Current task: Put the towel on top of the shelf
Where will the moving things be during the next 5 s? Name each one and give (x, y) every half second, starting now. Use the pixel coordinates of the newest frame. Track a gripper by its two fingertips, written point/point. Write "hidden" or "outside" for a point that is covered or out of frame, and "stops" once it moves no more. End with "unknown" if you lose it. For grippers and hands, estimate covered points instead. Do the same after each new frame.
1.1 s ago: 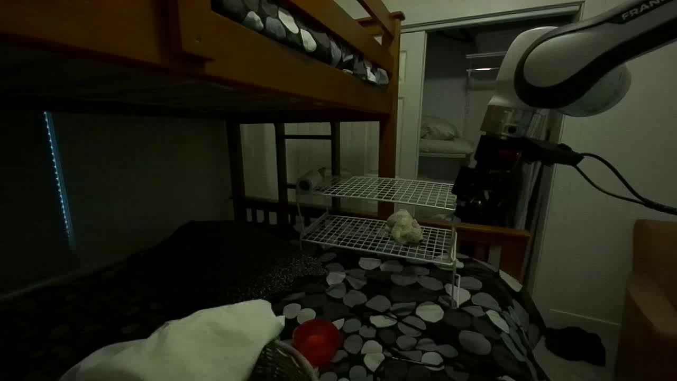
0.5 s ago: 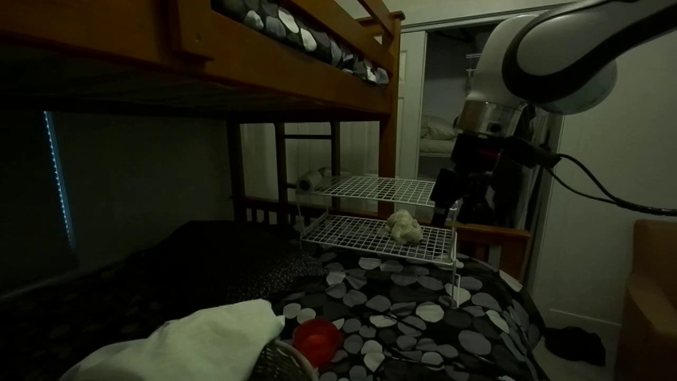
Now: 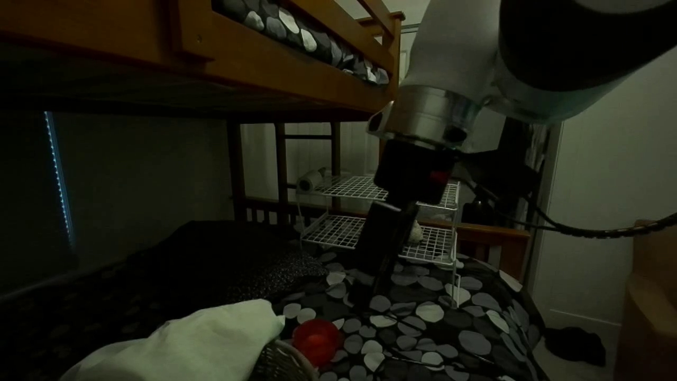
white towel: (190, 349) (190, 349) (189, 351) (194, 341) (204, 323) (250, 302) (320, 280) (362, 239) (403, 207) (437, 173) (441, 191)
gripper: (380, 278)/(360, 302) (298, 288)/(282, 325) (258, 311)/(243, 338) (250, 328)/(247, 333) (233, 283)/(233, 283) (304, 182)/(304, 182) (344, 144)/(343, 144) (406, 99)/(405, 99) (418, 86)/(418, 85) (464, 50)/(463, 50) (463, 72)/(463, 71)

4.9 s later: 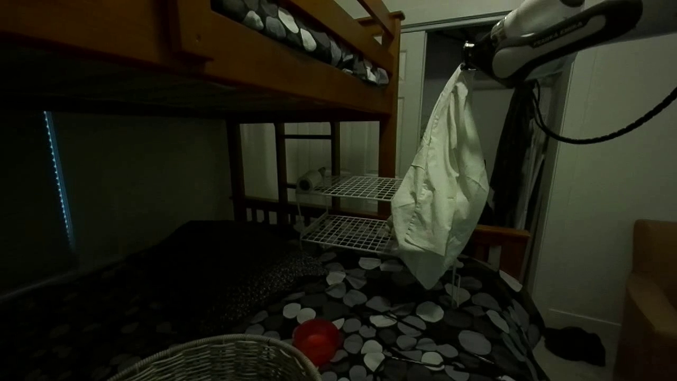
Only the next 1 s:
white towel: (442, 188) (437, 208) (435, 215)
gripper: (463, 68)/(462, 68) (428, 105)/(428, 105) (418, 124)/(405, 120)

